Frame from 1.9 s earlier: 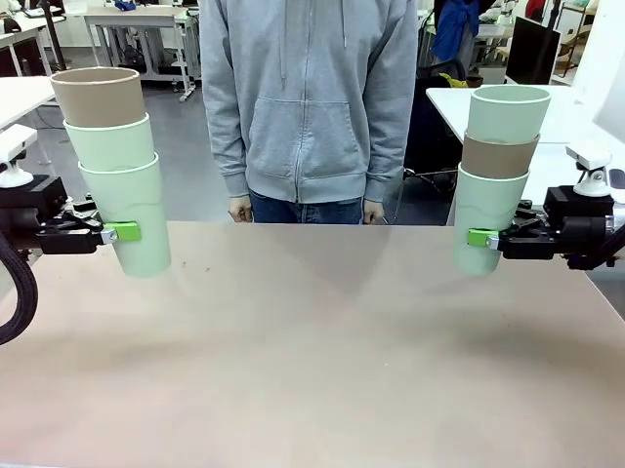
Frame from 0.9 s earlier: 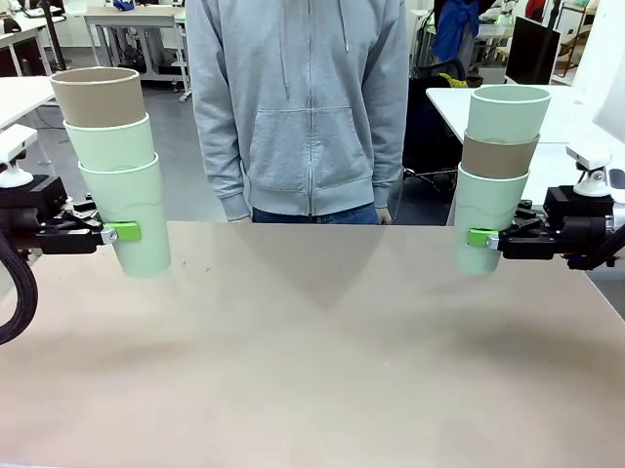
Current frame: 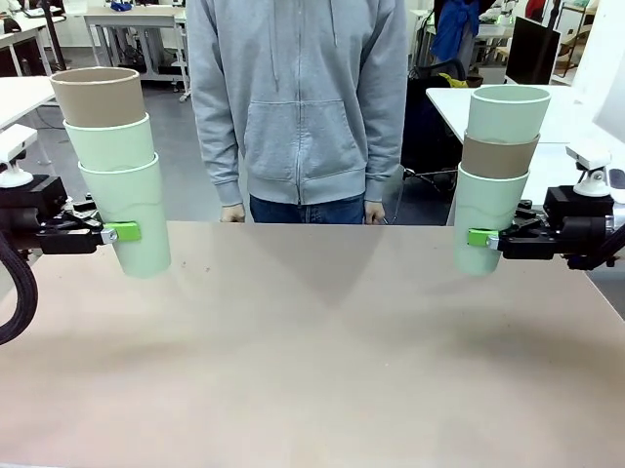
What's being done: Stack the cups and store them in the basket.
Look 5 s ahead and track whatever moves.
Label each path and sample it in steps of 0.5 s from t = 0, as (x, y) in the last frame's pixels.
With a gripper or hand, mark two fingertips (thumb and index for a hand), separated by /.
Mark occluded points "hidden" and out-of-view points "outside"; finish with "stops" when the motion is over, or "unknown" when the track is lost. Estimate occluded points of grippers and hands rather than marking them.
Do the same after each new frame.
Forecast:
white plastic basket: (537, 113) (537, 113) (537, 113) (537, 113) (537, 113) (537, 113) (537, 113) (536, 111) (531, 99) (519, 84) (508, 77)
hand on the left: (242, 220)/(236, 224) (269, 220)/(262, 226) (295, 216)/(288, 223) (353, 198)/(346, 203) (409, 180)/(402, 185) (478, 151)/(470, 159) (592, 84)/(586, 94) (592, 93)/(595, 101) (588, 86)/(587, 95) (565, 71)/(559, 81) (530, 71)/(523, 79)
hand on the right: (368, 222)/(374, 225) (377, 193)/(380, 197) outside outside outside outside (475, 89)/(473, 103) (480, 84)/(477, 97) (485, 72)/(481, 85) outside (491, 41)/(488, 52)

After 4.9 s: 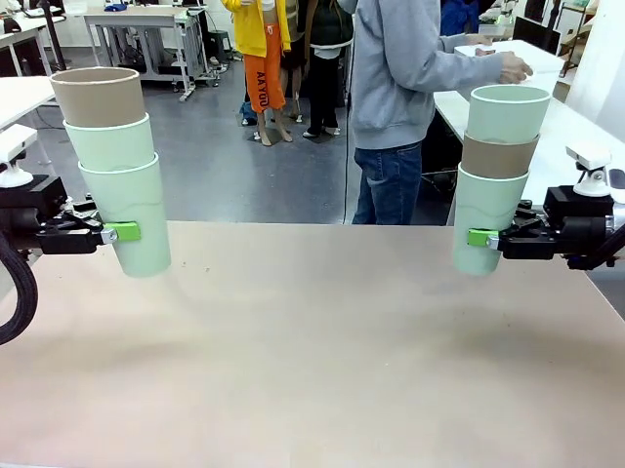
white plastic basket: (509, 77) (506, 79) (482, 97) (445, 127) (400, 153) (356, 176) (314, 208) (304, 259) (310, 261) (311, 266) (317, 259)
hand on the left: (531, 71)/(525, 79) (523, 72)/(516, 80) (478, 85)/(474, 96) (409, 108)/(412, 122) (334, 126)/(338, 144) (271, 142)/(272, 161) (222, 165)/(221, 182) (200, 219)/(203, 233) (203, 220)/(207, 233) (206, 222)/(210, 235) (209, 218)/(213, 231)
hand on the right: (490, 41)/(487, 52) (493, 42)/(489, 52) (493, 55)/(488, 67) (491, 75)/(486, 90) (473, 104)/(465, 120) (438, 134)/(433, 151) (409, 170)/(402, 187) (410, 223)/(403, 240) (416, 225)/(409, 241) (422, 234)/(414, 250) (425, 225)/(417, 241)

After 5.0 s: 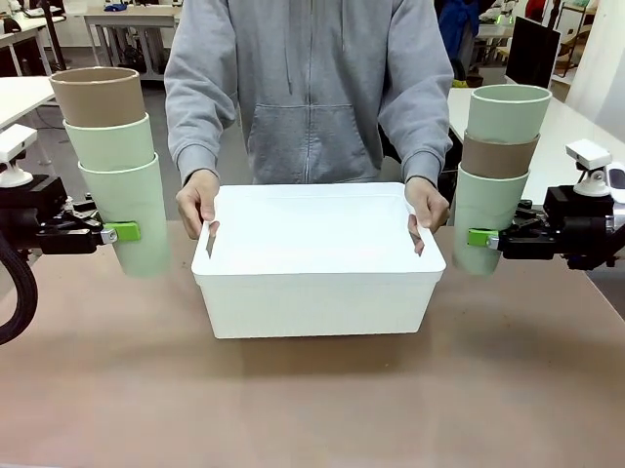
cup stack with brown top cup: (119, 171) (123, 163) (126, 154) (130, 146) (232, 159) (276, 218) (295, 237) (314, 256) (315, 267) (301, 276) (294, 292)
white plastic basket: (317, 259) (316, 260) (315, 261) (314, 262) (312, 263) (310, 262) (308, 259) stops
hand on the left: (209, 218)/(213, 231) (206, 230)/(213, 241) (203, 241)/(213, 252) (200, 253)/(213, 262) (199, 253)/(213, 261) (197, 252)/(209, 262) (195, 250)/(207, 260) (192, 248)/(206, 256) (192, 249)/(206, 257) stops
hand on the right: (425, 225)/(417, 241) (421, 217)/(415, 235) (418, 209)/(414, 229) (414, 201)/(412, 223) (413, 205)/(411, 228) (410, 206)/(408, 230) (407, 204)/(406, 228) stops
robot's left gripper: (140, 232)/(156, 206) (140, 232)/(156, 206) (140, 232)/(156, 206) (144, 213)/(158, 188) (216, 221)/(225, 195) (248, 268)/(257, 238) (271, 281)/(276, 251) (292, 294)/(292, 263) (295, 306)/(294, 275) (297, 303)/(297, 268) (282, 282)/(284, 249)

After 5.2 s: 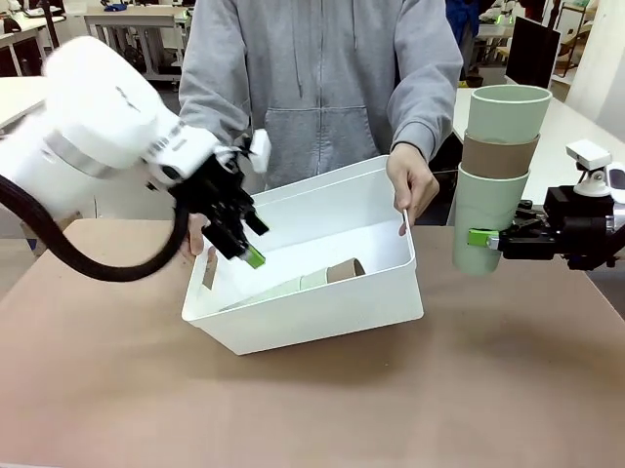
cup stack with brown top cup: (291, 298) (290, 297) (288, 293) (289, 293) (291, 291) (314, 297) (331, 304) (334, 308) (336, 312) (338, 315) (341, 316)
cup stack with brown middle cup: (494, 178) (494, 178) (494, 178) (494, 178) (494, 178) (494, 178) (492, 177) (437, 143) (377, 156) (339, 188) (334, 215)
hand on the left: (196, 252)/(210, 258) (197, 235)/(209, 245) (196, 217)/(205, 230) (196, 217)/(206, 230) (199, 200)/(205, 213) (207, 181)/(207, 197) (215, 177)/(210, 200) (218, 179)/(212, 204) (220, 183)/(213, 208) (221, 186)/(213, 211) (222, 188)/(215, 212)
hand on the right: (403, 206)/(402, 230) (413, 217)/(409, 238) (421, 226)/(414, 245) (422, 225)/(415, 244) (423, 236)/(413, 256) (423, 253)/(410, 271) (427, 263)/(411, 281) (430, 269)/(414, 286) (432, 274)/(416, 292) (433, 278)/(417, 296) (437, 279)/(420, 298)
robot's left gripper: (260, 265)/(266, 233) (139, 191)/(164, 166) (44, 163)/(70, 139) stops
robot's right gripper: (458, 217)/(463, 236) (458, 217)/(464, 236) (458, 217)/(464, 236) (458, 217)/(464, 236) (458, 217)/(464, 236) (458, 217)/(464, 236) (458, 217)/(463, 236) (429, 186)/(424, 207) (375, 184)/(367, 211) (362, 216)/(353, 247) (360, 230)/(351, 262)

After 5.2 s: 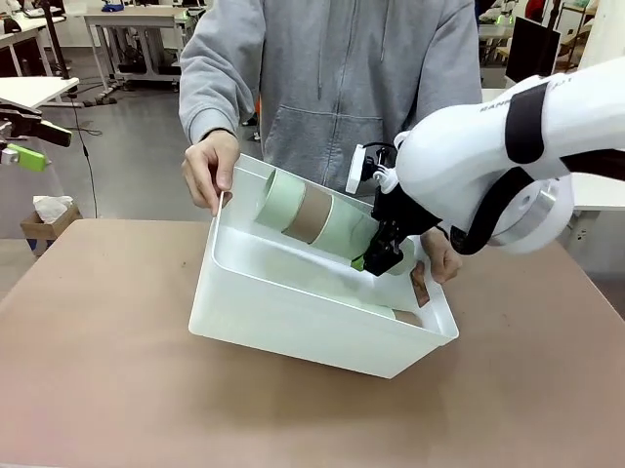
cup stack with brown top cup: (343, 317) (343, 318) (341, 316) (341, 316) (341, 315) (340, 303) (341, 286) (339, 270) (338, 248) (345, 210) (366, 183)
cup stack with brown middle cup: (332, 223) (329, 246) (326, 248) (326, 263) (325, 273) (323, 263) (329, 249) (332, 238) (334, 219) (342, 190) (363, 167)
white plastic basket: (315, 269) (315, 269) (313, 267) (315, 269) (315, 268) (311, 258) (311, 246) (311, 234) (313, 216) (330, 188) (355, 165)
hand on the left: (224, 188)/(217, 213) (225, 188)/(217, 213) (222, 185)/(214, 209) (223, 191)/(216, 214) (221, 194)/(214, 217) (204, 190)/(202, 208) (199, 192)/(202, 208) (199, 185)/(204, 200) (208, 168)/(212, 183) (233, 150)/(236, 165) (277, 135)/(281, 150)
hand on the right: (438, 280)/(422, 298) (439, 280)/(423, 299) (436, 278)/(421, 296) (436, 278)/(420, 297) (435, 275)/(419, 293) (431, 254)/(417, 274) (431, 222)/(420, 243) (429, 204)/(419, 226) (424, 186)/(414, 206) (417, 153)/(409, 171) (424, 122)/(419, 141)
robot's right gripper: (360, 237)/(352, 269) (357, 256)/(350, 289) (353, 258)/(345, 290) (356, 248)/(347, 285) (374, 214)/(365, 250) (431, 159)/(426, 192) (499, 132)/(501, 156) (503, 138)/(507, 163) stops

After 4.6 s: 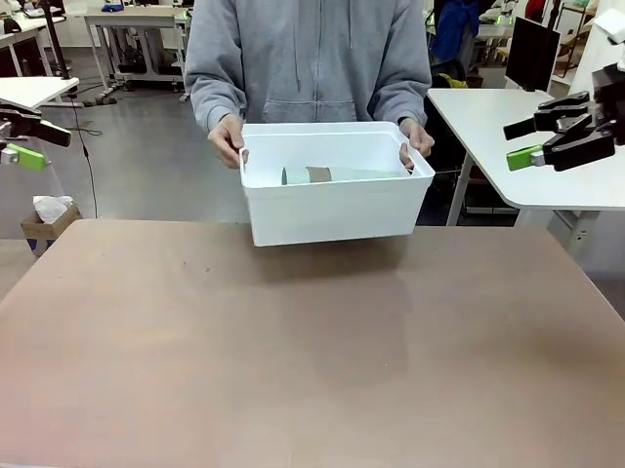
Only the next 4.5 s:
cup stack with brown top cup: (347, 202) (371, 178) (420, 145) (476, 109) (505, 93) (524, 109) (526, 118) (528, 126) stops
cup stack with brown middle cup: (344, 184) (367, 162) (419, 132) (478, 99) (507, 84) (524, 100) (526, 108) (527, 116) stops
white plastic basket: (334, 182) (361, 161) (413, 131) (472, 98) (502, 82) (522, 97) (525, 106) (528, 114) stops
hand on the left: (239, 146)/(241, 162) (286, 132)/(291, 146) (369, 113)/(367, 125) (460, 93)/(450, 101) (517, 77)/(506, 88) (540, 88)/(532, 96) (522, 110)/(514, 119) (505, 133)/(497, 143) (452, 160)/(444, 167) (403, 182)/(395, 187)
hand on the right: (416, 146)/(408, 164) (426, 116)/(421, 135) (457, 86)/(454, 104) (494, 56)/(491, 71) (489, 43)/(486, 57) (500, 60)/(496, 73) outside outside outside outside

